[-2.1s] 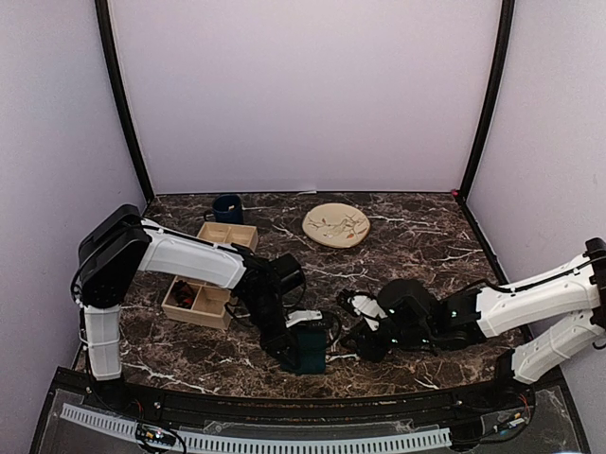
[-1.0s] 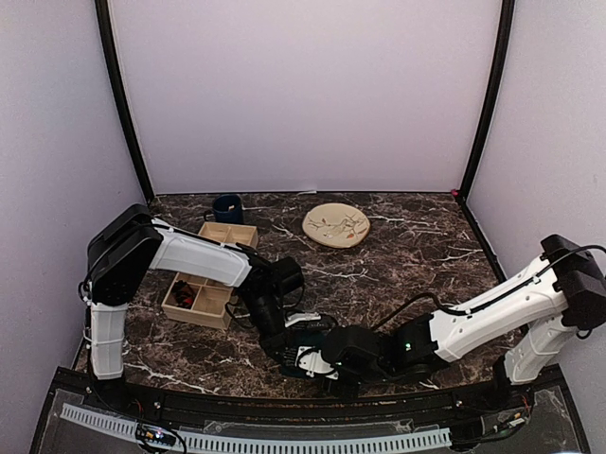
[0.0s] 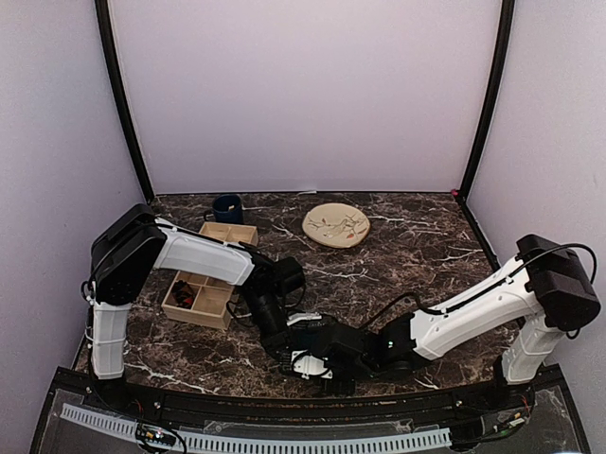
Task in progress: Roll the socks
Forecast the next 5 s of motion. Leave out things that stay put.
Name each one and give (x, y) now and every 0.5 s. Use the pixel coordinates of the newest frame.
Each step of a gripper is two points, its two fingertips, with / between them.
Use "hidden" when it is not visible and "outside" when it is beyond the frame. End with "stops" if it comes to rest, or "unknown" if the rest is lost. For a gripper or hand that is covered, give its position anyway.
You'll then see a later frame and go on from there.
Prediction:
left gripper: (288, 363)/(294, 358) (286, 362)/(291, 357) (285, 356)/(290, 351) (284, 346)/(289, 342) (280, 336)/(283, 331) (272, 327)/(275, 321) (280, 343)/(283, 335) (296, 364)/(300, 352) (311, 366)/(314, 353) (319, 366)/(321, 354) (323, 364)/(324, 355)
right gripper: (284, 369)/(287, 359) (283, 367)/(286, 359) (285, 366)/(288, 359) (288, 365)/(291, 358) (301, 363)/(302, 357) (309, 366)/(308, 360) (313, 367)/(310, 361) (316, 368)/(313, 362) stops

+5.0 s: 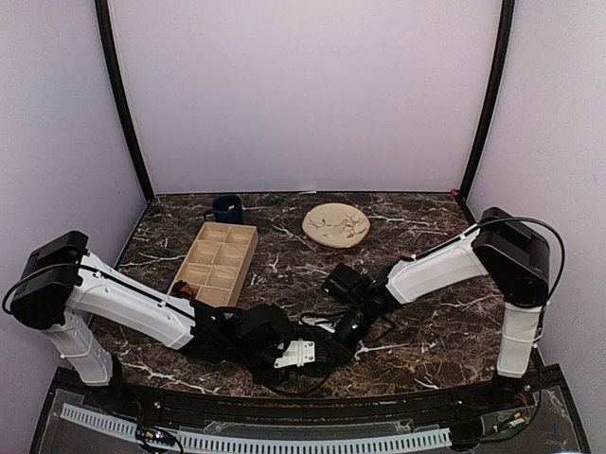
left gripper: (323, 364)/(325, 355) (325, 361)/(326, 356) (322, 361)/(324, 356) (314, 363)/(317, 358) (305, 364)/(308, 358) (298, 365)/(303, 360) (296, 365)/(301, 360) (295, 365)/(300, 360) (295, 365)/(299, 360) (292, 364)/(296, 359) (288, 363)/(293, 358)
right gripper: (320, 368)/(317, 362) (326, 366)/(322, 359) (332, 365)/(328, 358) (338, 359)/(335, 353) (345, 346)/(343, 340) (340, 355)/(340, 349) (310, 366)/(313, 354) (293, 369)/(296, 355) (289, 367)/(292, 355) stops

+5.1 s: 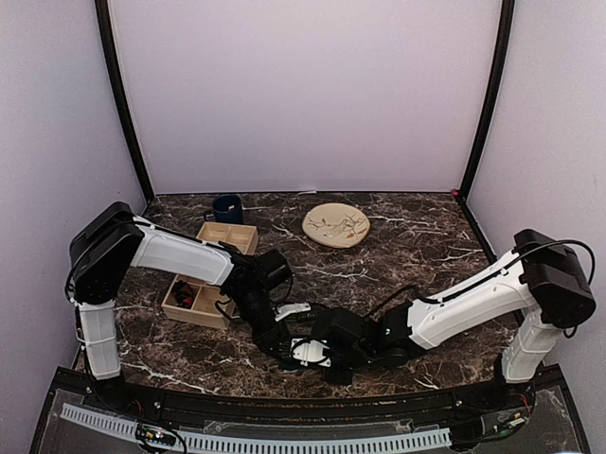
left gripper: (287, 362)/(292, 358) (282, 351)/(287, 346) (273, 338)/(276, 333) (265, 324)/(268, 319) (271, 342)/(274, 333) (285, 358)/(288, 344) (301, 362)/(303, 347) (310, 361)/(312, 348) (314, 360)/(316, 350) (312, 358)/(314, 351) (298, 359)/(302, 353)
right gripper: (288, 364)/(291, 358) (293, 364)/(295, 358) (302, 364)/(302, 358) (308, 364)/(307, 358) (309, 362)/(307, 356) (310, 361)/(307, 355) (311, 360)/(308, 355) (312, 360)/(309, 355) (312, 360)/(309, 354) (316, 358)/(312, 352) (323, 353)/(319, 347)

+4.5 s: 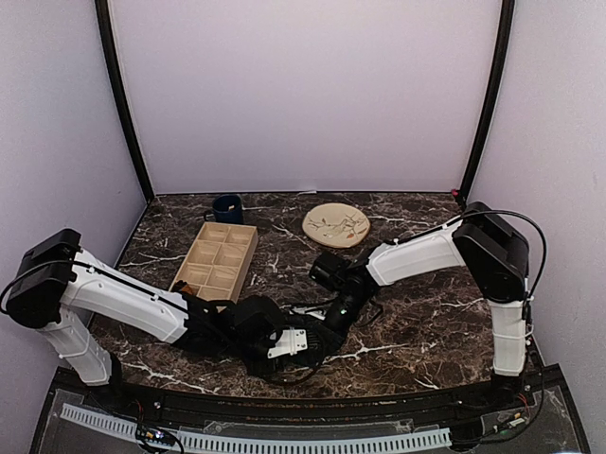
left gripper: (312, 358)/(314, 351) (298, 359)/(302, 353) (291, 359)/(295, 354) (289, 359)/(293, 354) (287, 358)/(292, 354) (286, 358)/(291, 354) (285, 358)/(290, 353) stops
right gripper: (316, 358)/(312, 352) (323, 353)/(319, 347) (332, 345)/(327, 339) (337, 334)/(333, 328) (341, 323)/(339, 318) (334, 342)/(334, 336) (313, 357)/(315, 346) (296, 362)/(299, 350) (282, 366)/(285, 354) stops

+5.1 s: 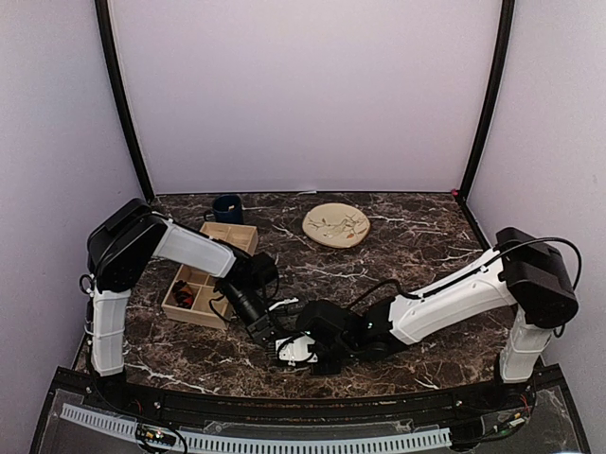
left gripper: (280, 356)/(285, 351) (276, 347)/(280, 342) (271, 341)/(276, 335) (266, 340)/(272, 335) (261, 351)/(273, 343) (269, 357)/(280, 347) (279, 358)/(288, 346) (288, 358)/(295, 346) (294, 357)/(300, 346) (301, 356)/(306, 345) (305, 355)/(309, 346)
right gripper: (281, 360)/(283, 354) (292, 358)/(293, 352) (299, 357)/(299, 350) (301, 357)/(301, 351) (303, 357)/(301, 351) (304, 356)/(302, 351) (305, 356)/(303, 350) (307, 356)/(304, 350) (309, 355)/(305, 349) (311, 355)/(307, 349) (314, 354)/(310, 348)

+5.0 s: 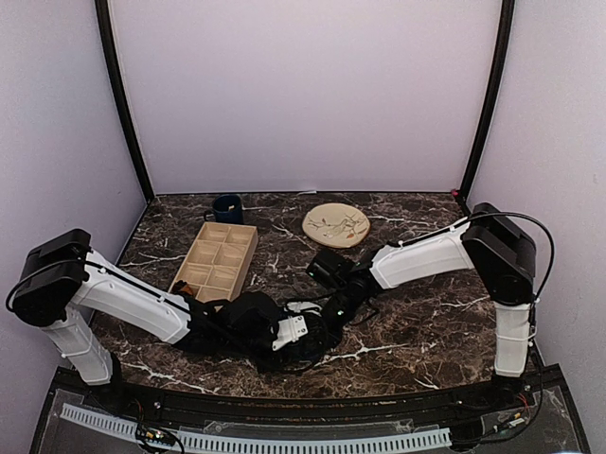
dark teal socks: (299, 349) (303, 348) (307, 348) (311, 348) (314, 347) (318, 347) stops
left gripper: (305, 355)/(309, 346) (309, 355)/(312, 346) (313, 354)/(317, 346) (317, 354)/(320, 345) (319, 353)/(323, 344) (322, 352)/(326, 343) (325, 352)/(329, 343) (327, 351)/(331, 342) (323, 353)/(328, 344) (318, 354)/(323, 346) (316, 355)/(321, 347)
right gripper: (314, 354)/(311, 348) (318, 353)/(314, 347) (323, 352)/(319, 346) (328, 351)/(325, 345) (332, 349)/(328, 344) (336, 349)/(332, 343) (339, 348)/(335, 342) (343, 348)/(339, 342) (344, 349)/(339, 342) (344, 348)/(337, 341) (349, 342)/(342, 335)

